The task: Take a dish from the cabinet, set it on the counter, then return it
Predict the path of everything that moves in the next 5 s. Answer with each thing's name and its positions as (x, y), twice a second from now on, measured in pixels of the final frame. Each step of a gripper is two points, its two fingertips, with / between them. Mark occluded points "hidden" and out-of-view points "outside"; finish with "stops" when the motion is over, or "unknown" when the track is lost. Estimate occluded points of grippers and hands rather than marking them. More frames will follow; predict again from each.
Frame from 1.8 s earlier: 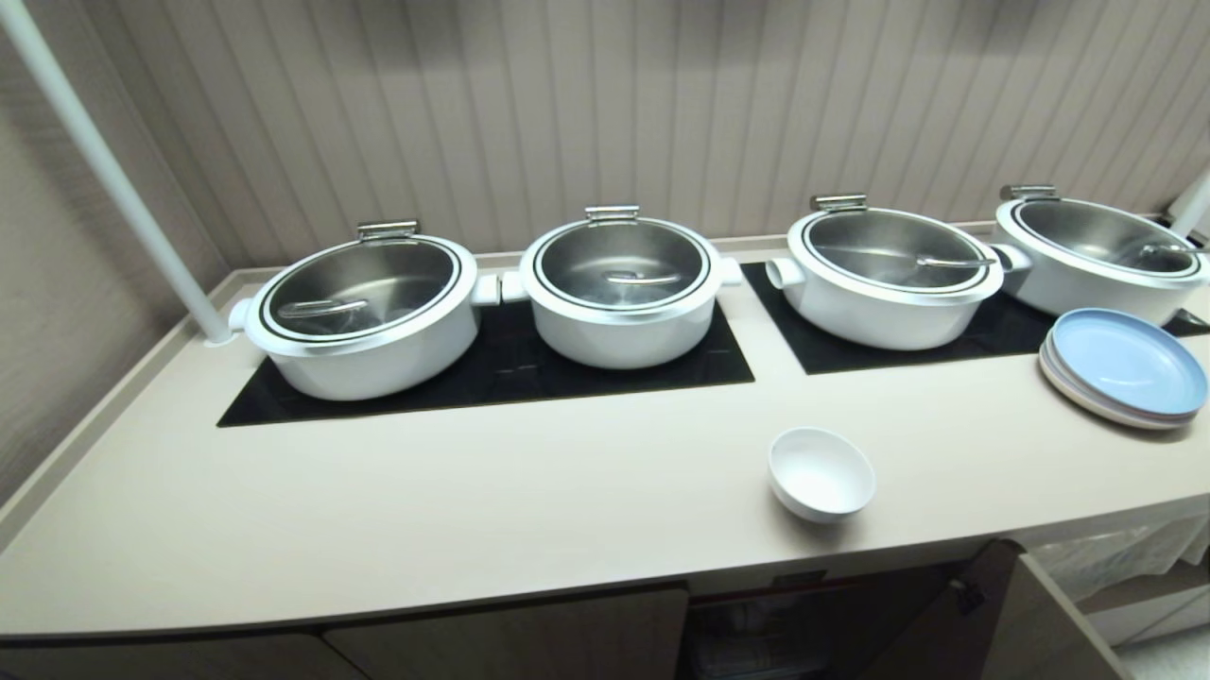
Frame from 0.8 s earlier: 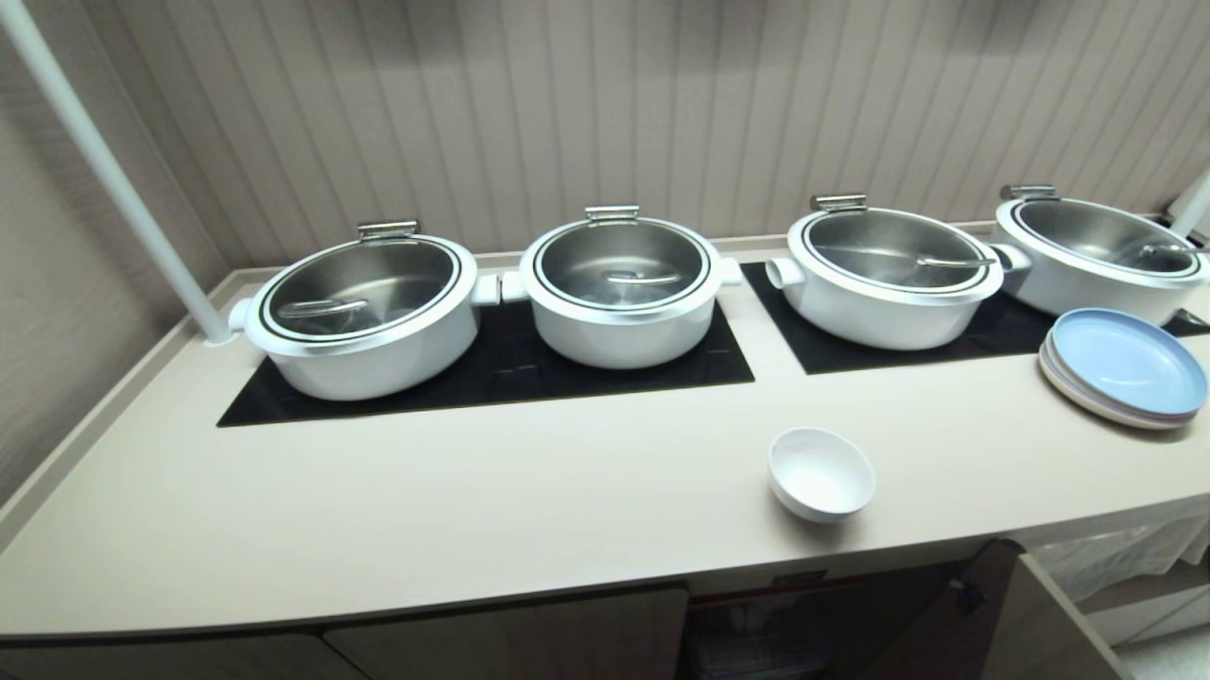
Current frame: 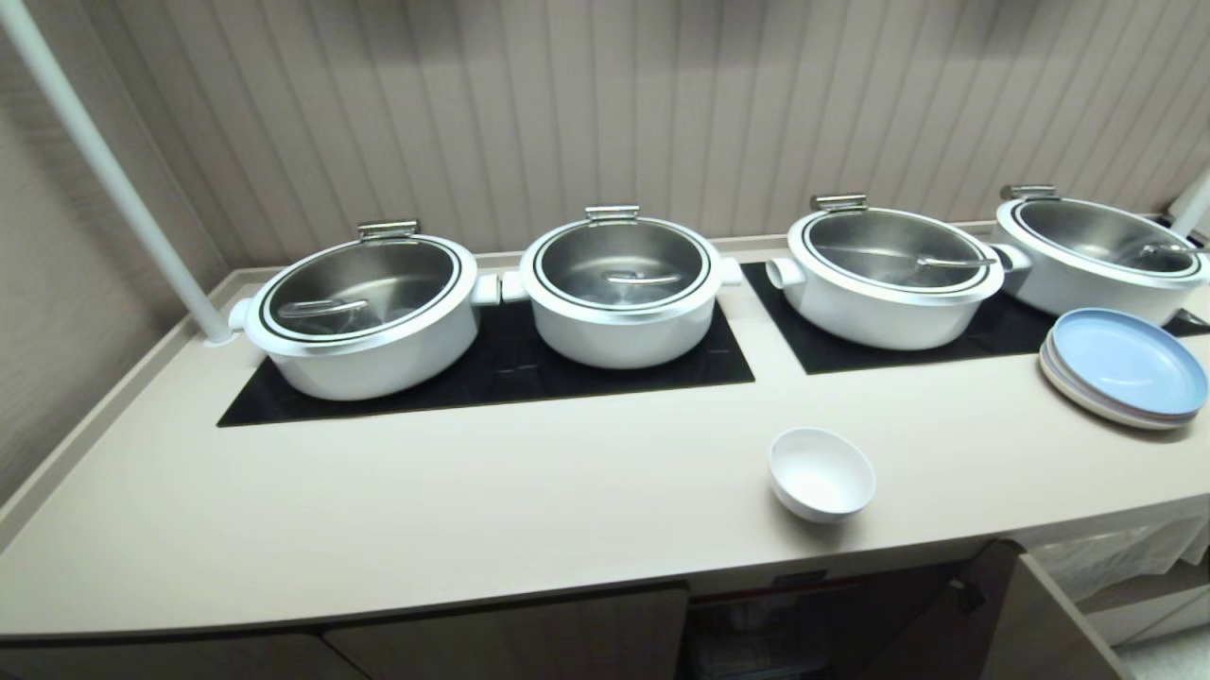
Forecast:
robot's right gripper: outside (1104, 492)/(1108, 491) (1000, 431)/(1003, 430) (952, 424)/(954, 423) (926, 443)/(928, 443) (877, 427)/(885, 424) (845, 437)/(888, 422) (830, 451)/(887, 433) (814, 468)/(875, 449) (789, 472)/(852, 458) (796, 477)/(861, 462)

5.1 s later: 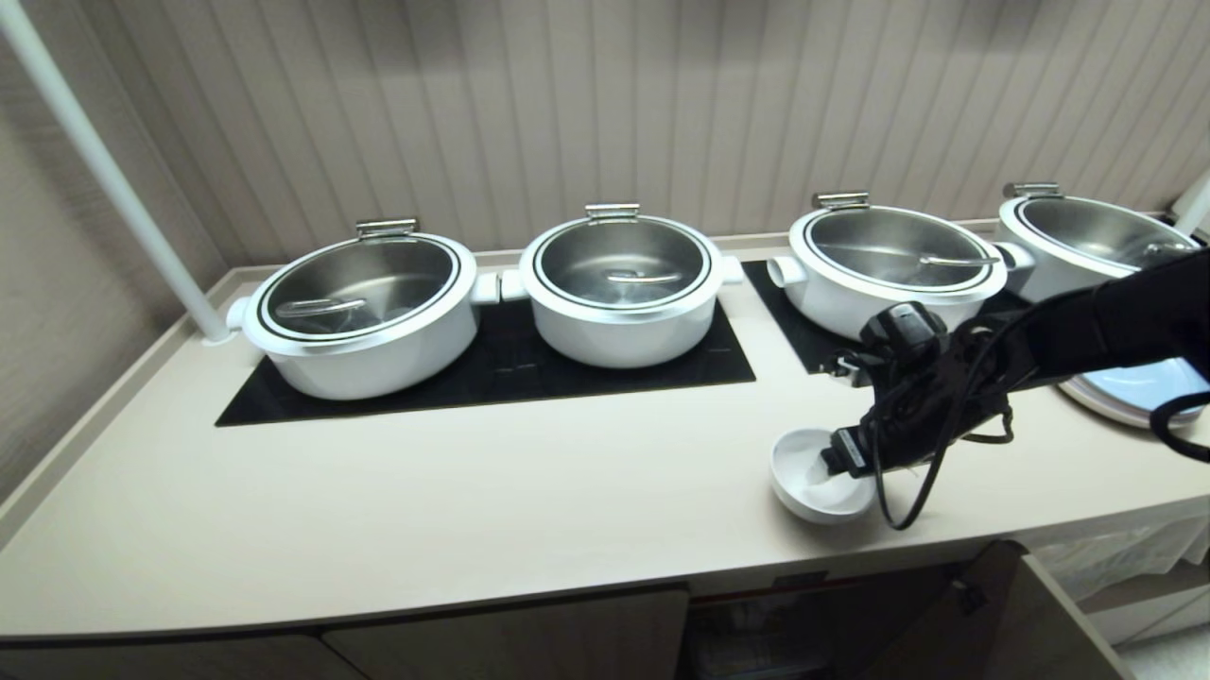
small white bowl: (822, 476) (822, 475) (810, 461) (801, 451) (799, 452) (799, 449) (804, 439) (815, 434) (836, 449) (880, 495) (933, 551)
robot's right gripper: (796, 477)/(862, 462) (791, 472)/(856, 459) (798, 471)/(844, 462) (813, 453)/(821, 452) (814, 452)/(822, 451) (813, 450)/(821, 450) (816, 438)/(824, 439) (827, 434)/(835, 437) (847, 447)/(856, 449) (887, 480)/(895, 482) (948, 555)/(958, 557)

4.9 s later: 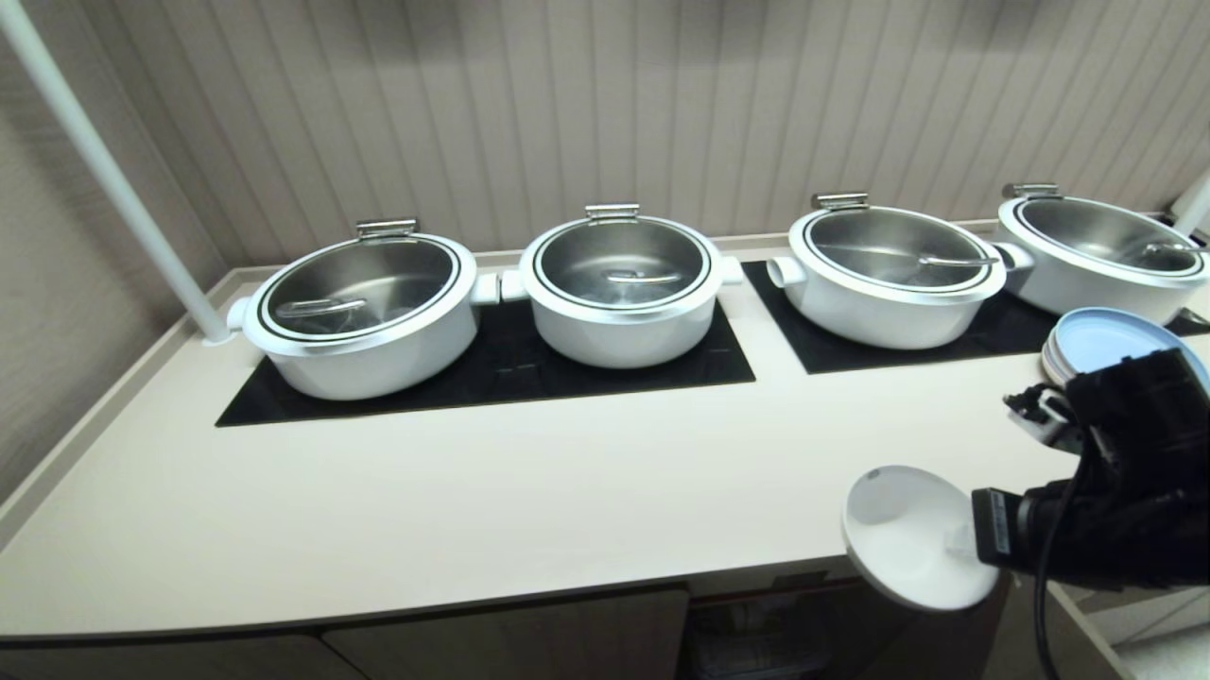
small white bowl: (921, 538) (967, 588) (1014, 637) (1058, 676) (1065, 676) (1056, 677) (1046, 678) hidden (1011, 676) (1013, 677) hidden
robot's right gripper: (929, 532)/(939, 535) (1001, 607)/(1012, 610) outside outside outside outside outside outside outside outside outside

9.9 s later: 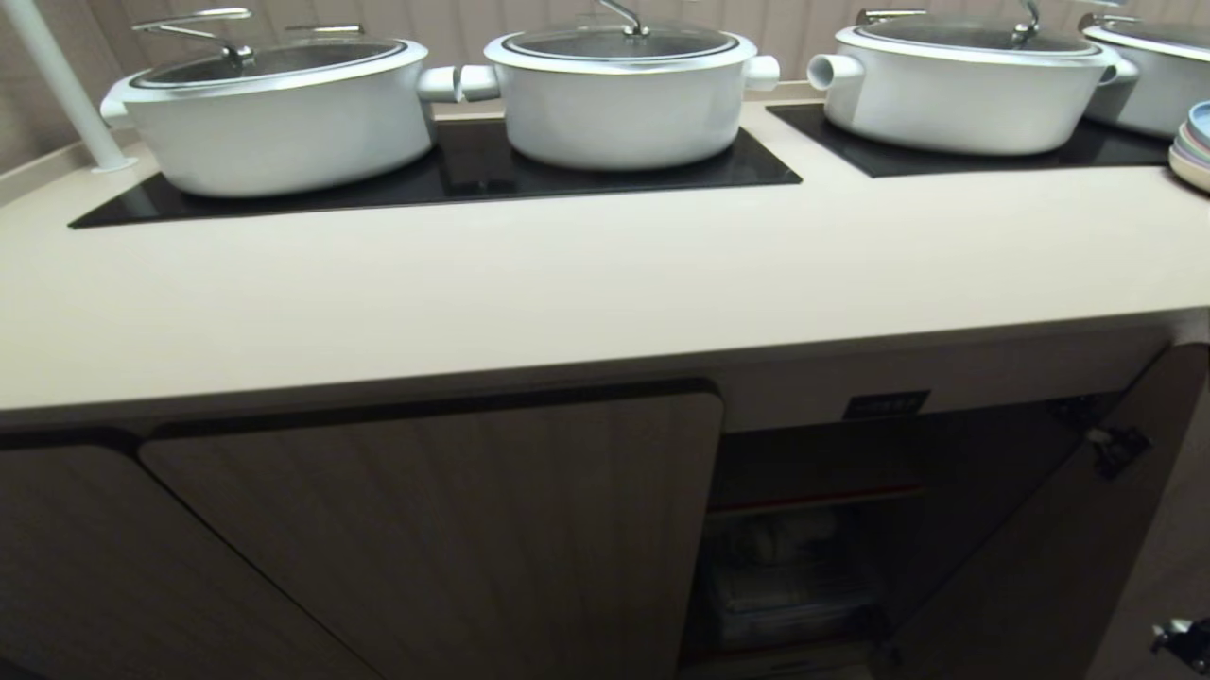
small white bowl: hidden hidden hidden hidden hidden (996, 676) (990, 651) (990, 614) (976, 585) (949, 534) (919, 490)
robot's right gripper: outside outside outside outside outside outside (1003, 673)/(1013, 674) (1006, 617)/(1018, 621) (986, 589)/(997, 594) (964, 546)/(974, 551) (934, 506)/(943, 512)

